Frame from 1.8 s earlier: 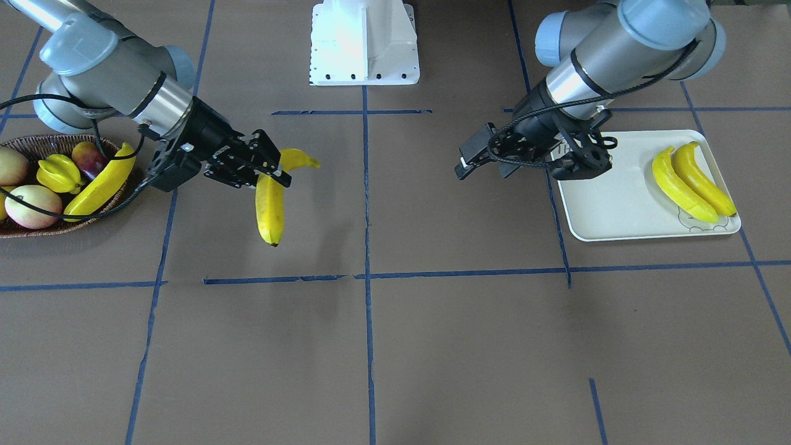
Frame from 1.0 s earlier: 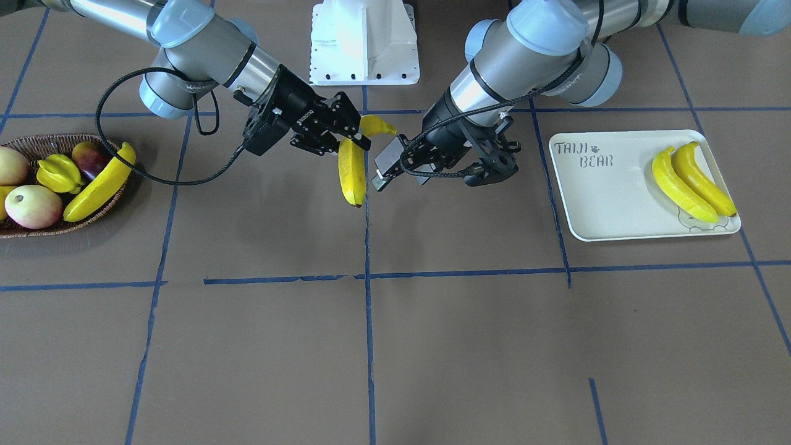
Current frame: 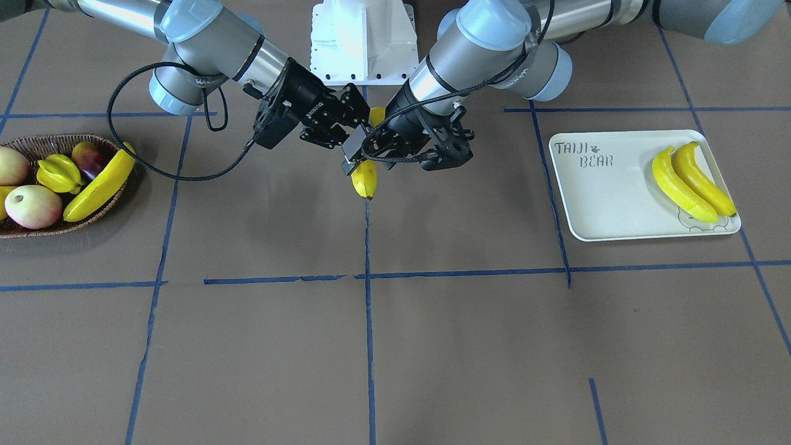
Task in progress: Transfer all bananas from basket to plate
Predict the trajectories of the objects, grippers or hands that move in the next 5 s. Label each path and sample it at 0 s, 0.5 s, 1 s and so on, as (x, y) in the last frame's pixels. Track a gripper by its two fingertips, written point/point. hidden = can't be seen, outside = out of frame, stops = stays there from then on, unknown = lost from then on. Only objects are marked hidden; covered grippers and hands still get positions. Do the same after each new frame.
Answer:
yellow banana: (366, 153) (368, 151) (370, 150) (374, 149) (379, 149) (425, 155) (512, 168) (599, 181) (634, 188) (647, 191) (660, 194)
robot's left gripper: (384, 167)/(346, 171) (376, 169)/(348, 172) (374, 169)/(346, 172) (369, 171)/(353, 173) (373, 172)/(358, 174) (409, 192)/(396, 196) (523, 231)/(513, 238) (623, 217)/(615, 226) (665, 206)/(657, 216) (684, 212)/(675, 221) (728, 203)/(701, 224)
robot's right gripper: (381, 141)/(366, 151) (382, 139)/(368, 149) (385, 136)/(371, 147) (389, 132)/(375, 143) (388, 127)/(357, 152) (375, 138)/(341, 161) (315, 180)/(276, 190) (227, 225)/(179, 227) (173, 224)/(121, 230) (170, 223)/(117, 228) (155, 220)/(103, 225)

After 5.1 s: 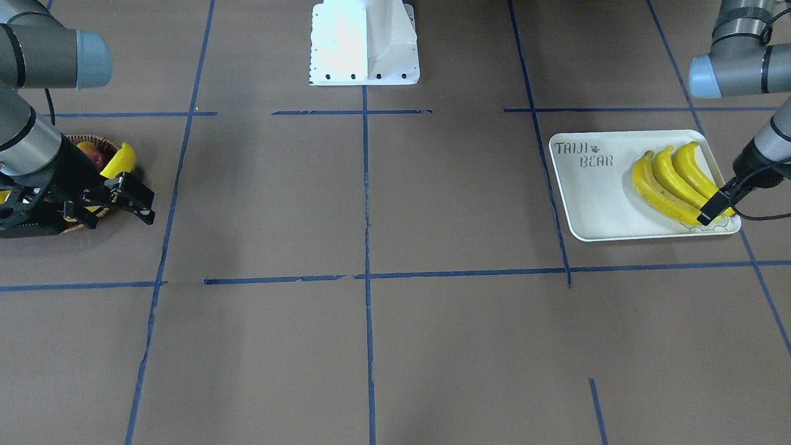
robot's left gripper: (730, 202)/(701, 222) (709, 193)/(680, 206) (699, 192)/(669, 204) stops
robot's right gripper: (151, 219)/(99, 224) (101, 193)/(48, 194) (131, 174)/(81, 168) (147, 164)/(95, 155) (149, 161)/(100, 152) (135, 160)/(101, 155) (134, 161)/(102, 156) (137, 163)/(103, 159) (134, 164)/(106, 161) (124, 160)/(102, 157) (124, 151)/(100, 147)

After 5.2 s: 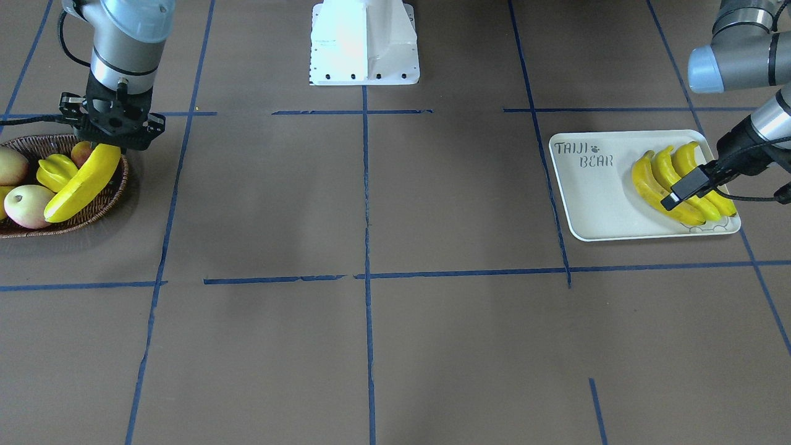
yellow banana: (85, 182) (127, 187) (174, 188) (233, 182) (292, 175) (331, 165) (344, 155) (349, 152) stops
robot's left gripper: (694, 196)/(665, 207) (692, 197)/(662, 208) (665, 201)/(635, 212) (608, 204)/(577, 214) (531, 196)/(503, 212) (449, 170)/(421, 189) (407, 174)/(385, 199) (387, 175)/(367, 201) (370, 166)/(350, 192) (363, 163)/(344, 188) (355, 170)/(345, 187)
robot's right gripper: (124, 150)/(99, 145) (151, 156)/(126, 155) (198, 152)/(175, 154) (249, 146)/(230, 152) (305, 137)/(292, 146) (340, 123)/(330, 134) (350, 109)/(341, 122) (353, 106)/(344, 119) stops

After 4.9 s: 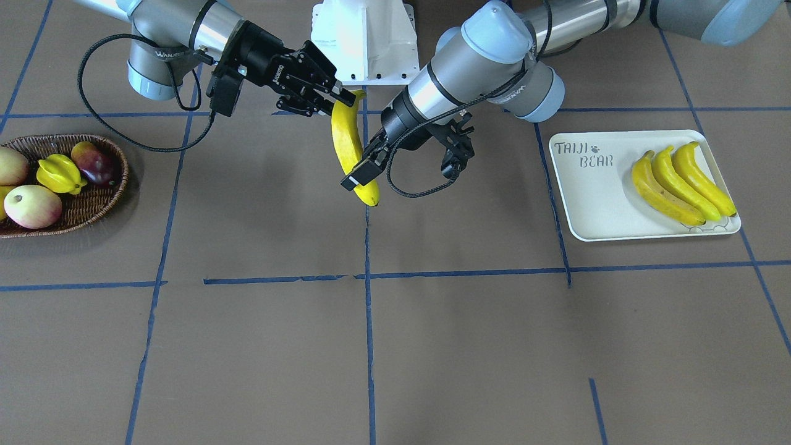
yellow banana: (351, 148) (353, 148) (383, 160) (464, 185) (557, 211) (622, 208) (641, 199) (651, 193) (645, 195) (638, 197) (633, 199)
robot's left gripper: (356, 168)/(344, 188) (353, 174)/(347, 184) (376, 186)/(371, 195) (471, 213)/(467, 224) (562, 237)/(557, 248) (628, 231)/(622, 241) (671, 224)/(664, 234) (664, 216)/(659, 227) (656, 213)/(651, 225) (665, 204)/(650, 230) (683, 199)/(655, 224)
robot's right gripper: (355, 104)/(347, 117) (359, 99)/(345, 120) (349, 100)/(327, 129) (307, 152)/(274, 167) (247, 198)/(202, 203) (164, 217)/(109, 223) (141, 216)/(85, 223) (140, 216)/(84, 224) (139, 218)/(83, 225) (137, 218)/(80, 225) (107, 221)/(48, 227)

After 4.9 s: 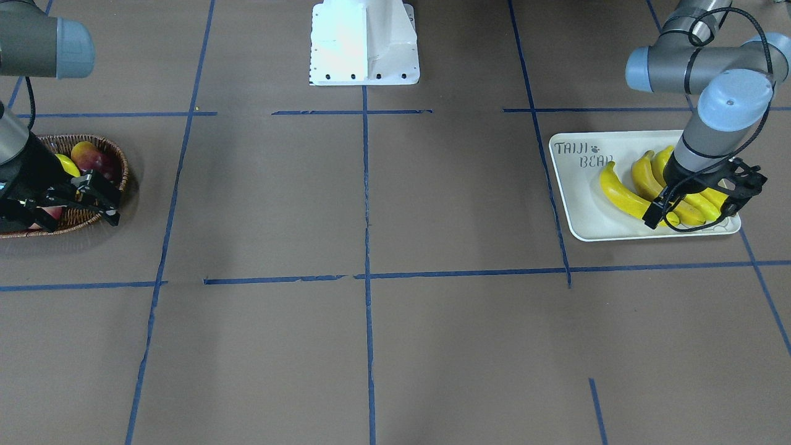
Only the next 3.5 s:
robot's left gripper: (677, 199)/(651, 226) (743, 191)/(703, 205) outside/(778, 171) outside outside stops
robot's right gripper: (118, 221)/(60, 227) (18, 212)/outside outside outside outside outside outside outside

